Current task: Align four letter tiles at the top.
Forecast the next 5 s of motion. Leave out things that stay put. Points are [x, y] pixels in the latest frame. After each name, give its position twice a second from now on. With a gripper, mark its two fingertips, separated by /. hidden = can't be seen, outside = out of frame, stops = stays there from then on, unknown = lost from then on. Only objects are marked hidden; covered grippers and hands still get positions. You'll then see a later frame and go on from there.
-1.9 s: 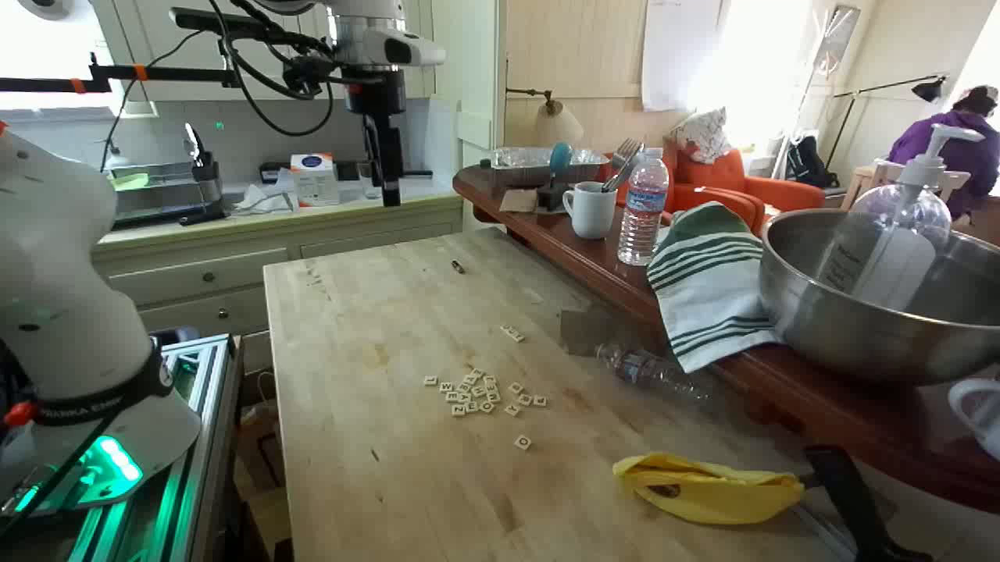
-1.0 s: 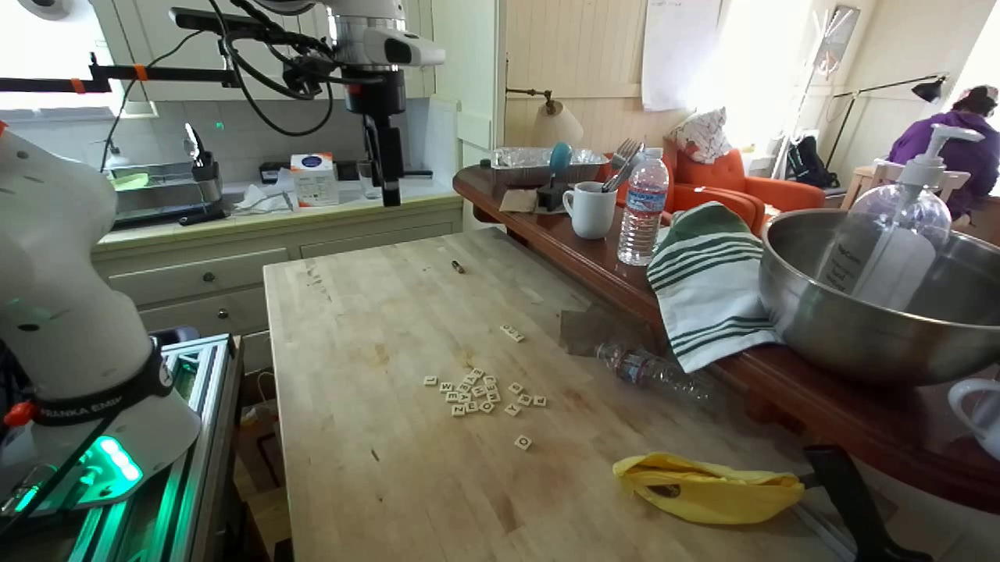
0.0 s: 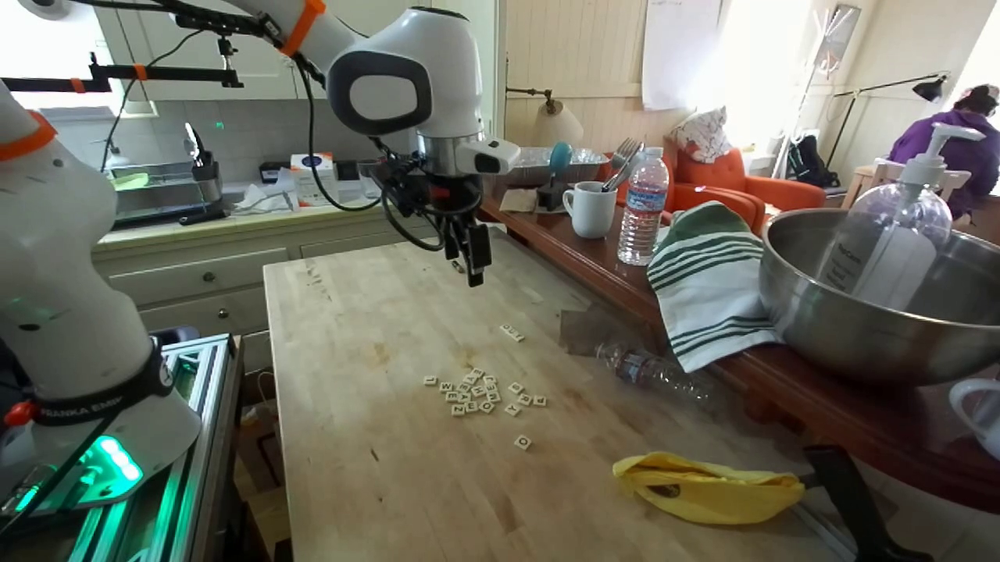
gripper: [476, 285]/[453, 260] [478, 277]/[455, 253] [490, 288]/[449, 271] [509, 317]/[459, 307] [511, 318]/[461, 308] [516, 337]/[467, 326] [525, 360]/[503, 356] [519, 376]/[519, 376] [518, 388]/[517, 388] [522, 385]/[521, 385] [522, 372]/[521, 372]

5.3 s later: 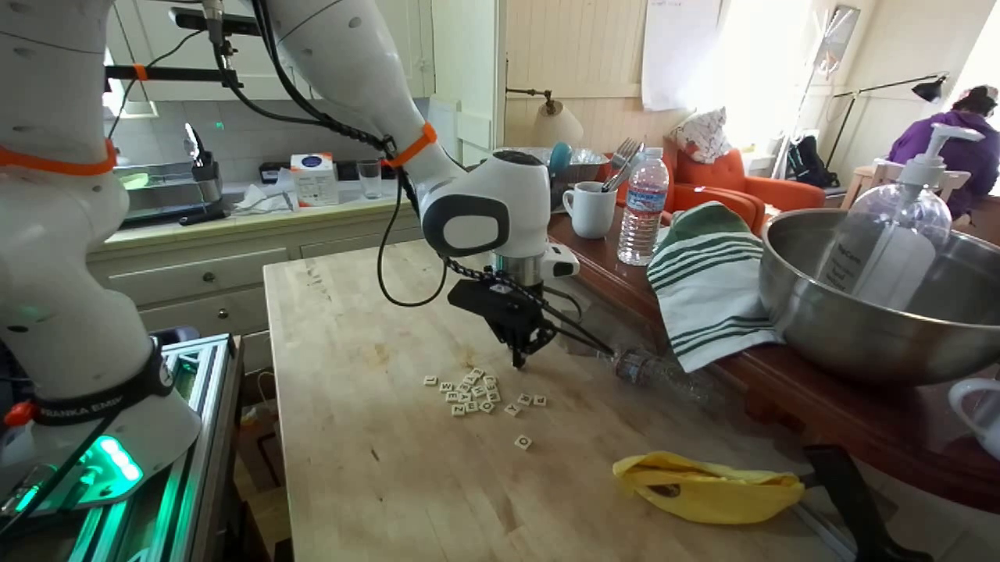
cream letter tile: [516, 367] [517, 362] [518, 360] [519, 359] [519, 359] [519, 359] [520, 358] [522, 355] [523, 349] stops
gripper: [520, 365]/[519, 365] [521, 360]/[521, 360] [529, 343]/[529, 342] [528, 344]/[528, 343] [531, 351]/[530, 351] [525, 360]/[524, 360] [526, 361]/[525, 361] [530, 356]/[530, 356] [530, 353]/[529, 353] stops

